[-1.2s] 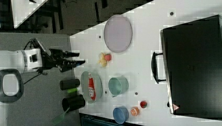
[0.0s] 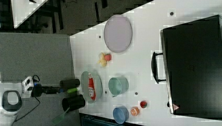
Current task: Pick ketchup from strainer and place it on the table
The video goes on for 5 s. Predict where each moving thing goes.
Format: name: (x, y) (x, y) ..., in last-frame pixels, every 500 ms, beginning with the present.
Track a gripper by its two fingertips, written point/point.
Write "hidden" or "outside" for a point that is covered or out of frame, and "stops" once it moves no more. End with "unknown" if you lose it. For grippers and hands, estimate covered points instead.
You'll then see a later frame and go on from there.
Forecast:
red ketchup bottle: (92, 88) (92, 88) (92, 88) (92, 88) (91, 88) (89, 87) (79, 83) (71, 78) (90, 75) (109, 72) (127, 70)
black robot gripper: (61, 91)/(64, 90) (70, 92)/(72, 91) (79, 92)/(81, 91) (89, 91)/(90, 90) (93, 91)/(94, 90) (90, 90)/(92, 89) (79, 86)/(82, 85) (71, 82)/(73, 81) (90, 79)/(92, 78) (110, 77)/(112, 76) (128, 75)/(129, 74)

